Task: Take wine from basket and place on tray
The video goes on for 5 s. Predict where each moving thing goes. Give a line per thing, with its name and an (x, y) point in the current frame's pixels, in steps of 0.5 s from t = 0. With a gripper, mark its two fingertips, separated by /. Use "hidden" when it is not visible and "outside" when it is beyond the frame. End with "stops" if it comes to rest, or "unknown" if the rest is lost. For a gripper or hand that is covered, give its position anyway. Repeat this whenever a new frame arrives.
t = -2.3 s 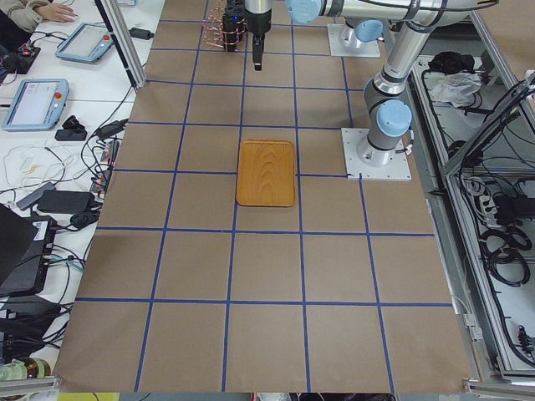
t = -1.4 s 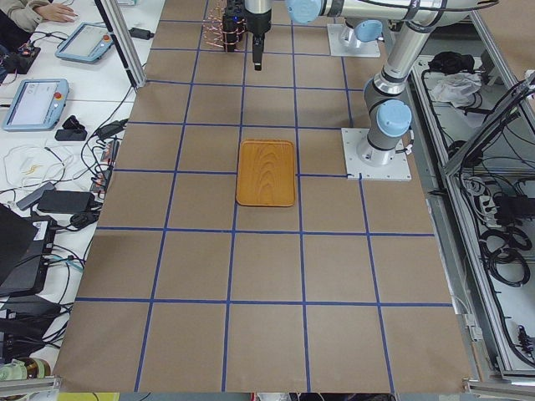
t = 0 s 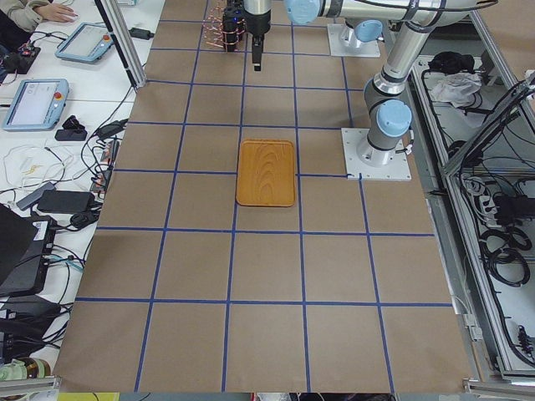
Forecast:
robot's right gripper: outside outside outside outside outside outside outside outside stops

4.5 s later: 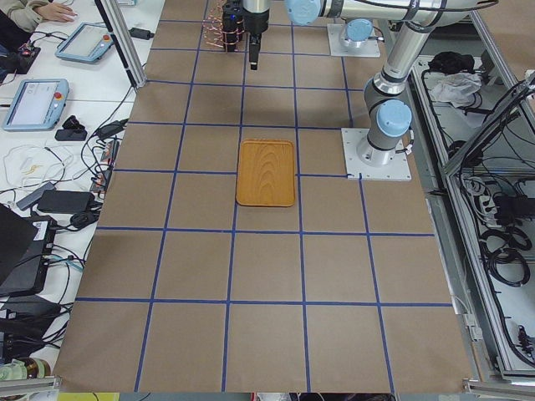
dark wine bottle: (234, 18) (234, 11) (233, 5) hidden hidden (258, 43) (260, 56) (261, 70) (262, 79) stops
robot's right gripper: (235, 1)/outside outside outside outside outside (257, 22)/(260, 18) (258, 48)/(261, 44) (263, 59)/(266, 55) (264, 63)/(267, 58) (262, 65)/(269, 54) (250, 46)/(257, 34)

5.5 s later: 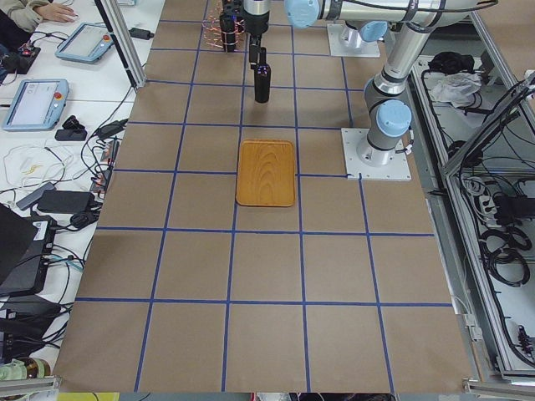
dark wine bottle: (262, 79) (262, 79) (262, 79) (262, 79) (262, 79) (262, 79) (262, 79) (254, 85) (252, 103) (254, 121) (258, 137)
robot's left gripper: (255, 71)/(257, 54) (260, 52)/(264, 36) (261, 53)/(267, 39) (257, 61)/(264, 48) (257, 66)/(263, 54) (258, 67)/(263, 58) (260, 66)/(262, 61) (253, 68)/(256, 63) (248, 88)/(252, 83) (253, 114)/(256, 108) (257, 133)/(259, 126)
robot's right gripper: (243, 5)/outside outside stops

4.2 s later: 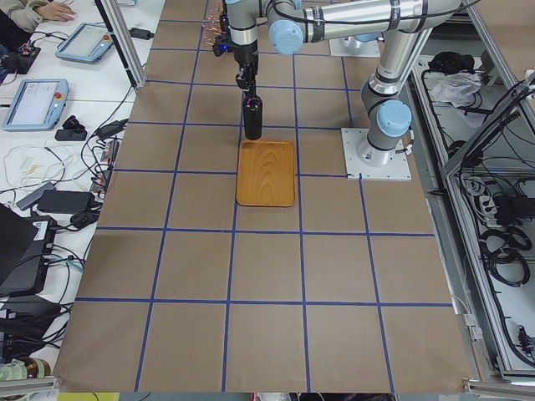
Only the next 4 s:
dark wine bottle: (252, 113) (256, 129) (260, 145) (261, 151) stops
robot's left gripper: (250, 100)/(253, 95) (256, 126)/(259, 119) (257, 134)/(259, 128) (257, 138)/(259, 132) (256, 140)/(258, 131) (253, 124)/(256, 106) (250, 86)/(252, 70) (255, 63)/(258, 47) (258, 59)/(261, 43)

